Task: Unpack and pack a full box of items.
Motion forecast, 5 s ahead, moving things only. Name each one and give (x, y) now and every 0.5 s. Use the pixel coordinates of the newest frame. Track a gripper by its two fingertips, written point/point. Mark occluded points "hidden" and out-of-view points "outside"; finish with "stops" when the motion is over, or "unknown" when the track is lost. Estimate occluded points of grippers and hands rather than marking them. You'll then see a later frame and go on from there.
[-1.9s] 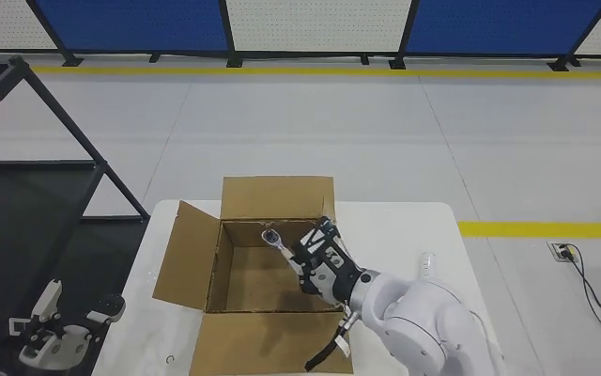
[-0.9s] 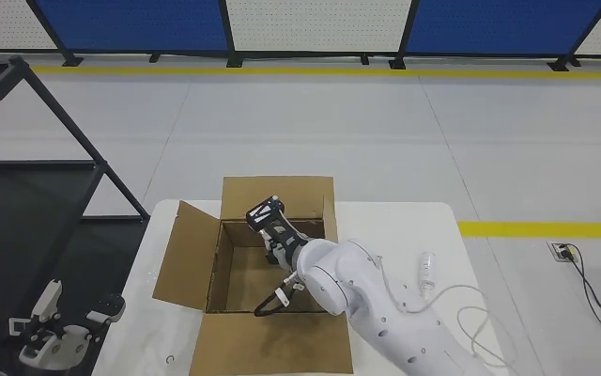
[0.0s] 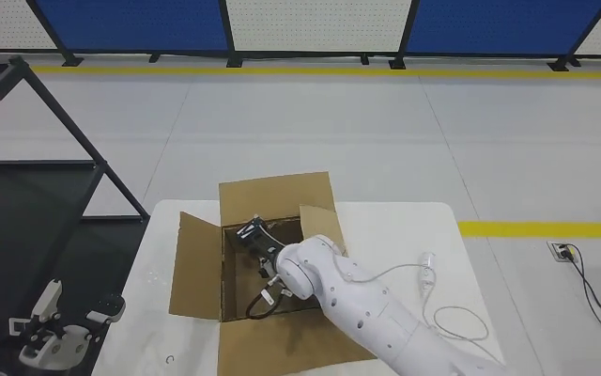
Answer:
cardboard box: (284, 271) (284, 271) (284, 271) (284, 271) (284, 271) (284, 271) (284, 271) (274, 271) (269, 269) stops
green-handled ratchet wrench: (274, 270) (276, 281) (277, 284) (277, 284) (277, 284) (277, 284) (277, 284) (268, 283) (262, 283) stops
robot's left gripper: (119, 297)/(50, 283) (119, 297)/(50, 283) (119, 297)/(50, 283) (121, 299)/(57, 283) (143, 312)/(96, 293) (160, 322)/(123, 303) (157, 321)/(119, 303) (153, 314)/(114, 295) (149, 309)/(107, 289) (150, 307)/(108, 287) (152, 308)/(112, 287)
robot's right gripper: (266, 262)/(267, 261) (266, 272)/(267, 271) (261, 276)/(271, 267) (255, 271)/(274, 256) (277, 270)/(315, 246) (317, 257)/(376, 241) (328, 264)/(380, 252) (313, 277)/(360, 258) (318, 262)/(369, 247) (368, 237)/(422, 246) (402, 236)/(450, 256)

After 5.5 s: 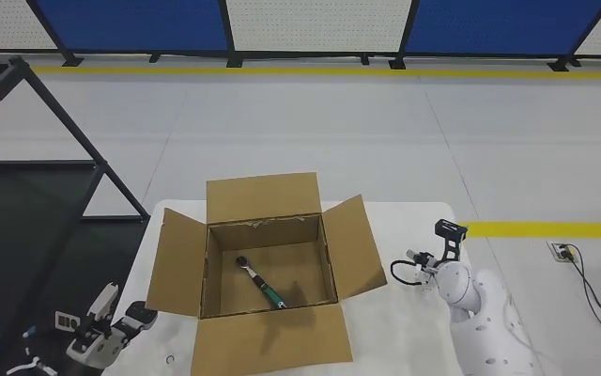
small white bottle: (427, 274) (427, 274) (426, 266) (378, 239) (339, 217) hidden hidden hidden (278, 269) stops
robot's left gripper: (150, 306)/(109, 285) (151, 307)/(108, 286) (142, 302)/(93, 281) stops
robot's right gripper: (407, 251)/(451, 269) (414, 263)/(447, 276) (421, 254)/(431, 258) (381, 206)/(394, 205) (302, 201)/(314, 194) (261, 230)/(270, 221) (265, 242)/(274, 233) (265, 263)/(272, 254) (271, 264)/(278, 257) (270, 268)/(281, 257) (265, 265)/(284, 250)

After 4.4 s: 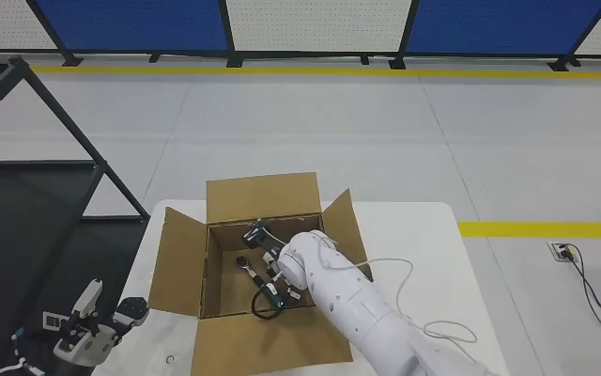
cardboard box: (269, 269) (269, 269) (269, 268) (269, 267) (269, 267) (269, 267) (269, 267) (273, 271) (275, 273) stops
small white bottle: (276, 271) (275, 271) (274, 271) (272, 271) (272, 271) (272, 271) (272, 271) (278, 273) (281, 275) (283, 277) (285, 279)
robot's right gripper: (270, 268)/(281, 258) (266, 267)/(284, 251) (248, 251)/(272, 230) (250, 275)/(293, 230) (315, 225)/(370, 194) (327, 222)/(380, 200) (337, 214)/(367, 209) (356, 220)/(357, 220) (371, 238)/(371, 238) (376, 241)/(378, 242) (361, 219)/(403, 226)

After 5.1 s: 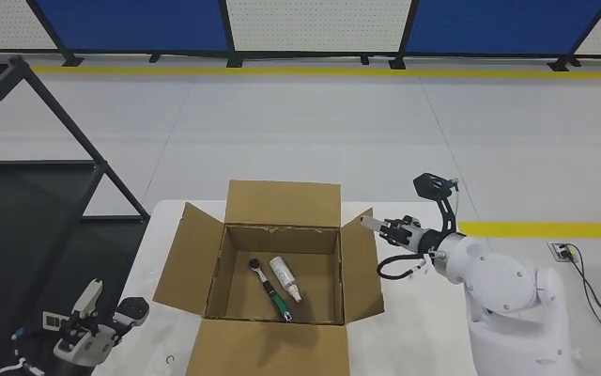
robot's left gripper: (142, 302)/(93, 281) (138, 290)/(93, 263) (173, 274)/(141, 243) (209, 292)/(185, 259) (223, 298)/(206, 263) (227, 301)/(218, 263) (226, 299)/(216, 261) (215, 292)/(196, 256) (169, 293)/(137, 259) (152, 335)/(131, 309) (171, 357)/(159, 331)
robot's right gripper: (361, 219)/(404, 226) (352, 240)/(380, 247) (322, 239)/(346, 245) (301, 235)/(323, 247) (293, 242)/(316, 255) (290, 248)/(314, 261) (289, 249)/(312, 259) (300, 258)/(320, 261) (331, 248)/(354, 256) (340, 239)/(363, 250) (344, 202)/(364, 222)

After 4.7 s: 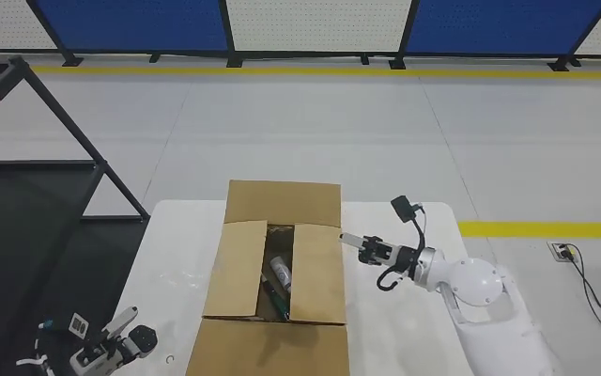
cardboard box: (279, 276) (279, 276) (279, 276) (277, 278) (271, 283) (265, 286) stops
green-handled ratchet wrench: (270, 290) (270, 290) (270, 290) (269, 292) (263, 296) (257, 299) hidden hidden hidden hidden hidden
small white bottle: (285, 279) (284, 279) (283, 279) (282, 280) (278, 284) (272, 288) hidden hidden hidden hidden hidden
robot's left gripper: (152, 335)/(131, 309) (174, 369)/(158, 344) (188, 374)/(168, 347) (183, 370)/(153, 341) (188, 359)/(147, 327) (192, 337)/(141, 299) (197, 314)/(146, 272) (206, 301)/(161, 259) (206, 300)/(162, 258) (206, 293)/(165, 253) (209, 290)/(167, 248)
robot's right gripper: (341, 235)/(363, 249) (338, 199)/(357, 217) (324, 194)/(340, 211) (323, 192)/(332, 208) (316, 204)/(327, 214) (315, 214)/(323, 217) (310, 227)/(321, 225) (301, 242)/(320, 243) (299, 238)/(320, 245) (303, 232)/(318, 248) (303, 244)/(318, 270)

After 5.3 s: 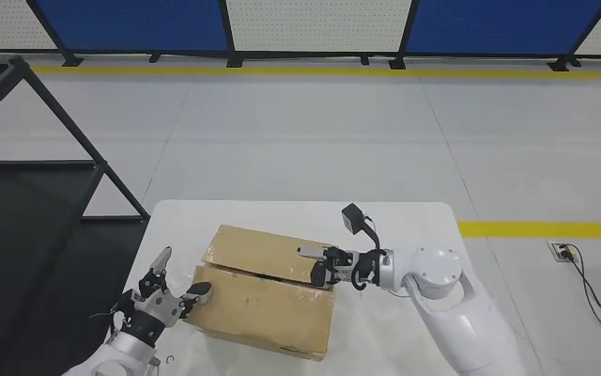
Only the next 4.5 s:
cardboard box: (266, 291) (266, 291) (266, 291) (266, 291) (269, 290) (278, 288) stops
robot's left gripper: (208, 287)/(165, 247) (214, 289)/(172, 247) (209, 286)/(165, 246) (166, 304)/(118, 269) (187, 320)/(152, 280) (202, 319)/(169, 277) (187, 313)/(145, 276) (180, 316)/(145, 285) (187, 315)/(164, 285) (207, 307)/(186, 275)
robot's right gripper: (300, 248)/(314, 274) (301, 250)/(311, 275) (303, 252)/(315, 282) (302, 250)/(315, 279) (302, 247)/(315, 277) (304, 247)/(318, 274) (306, 244)/(321, 267) stops

